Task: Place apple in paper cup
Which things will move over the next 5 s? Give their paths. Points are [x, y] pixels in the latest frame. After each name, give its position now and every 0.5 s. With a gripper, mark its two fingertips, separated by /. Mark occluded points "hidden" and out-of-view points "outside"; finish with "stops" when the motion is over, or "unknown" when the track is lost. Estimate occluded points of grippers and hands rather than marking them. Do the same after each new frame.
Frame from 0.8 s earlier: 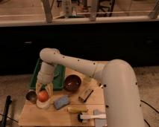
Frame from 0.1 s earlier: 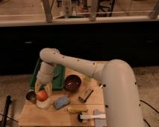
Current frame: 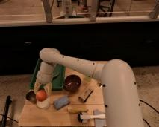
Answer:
red apple: [41, 95] [42, 97] [43, 100] [44, 101] stops
robot's right gripper: [45, 100]/[32, 95] [48, 100]/[29, 93] [48, 100]/[29, 94] [48, 100]/[29, 93] stops

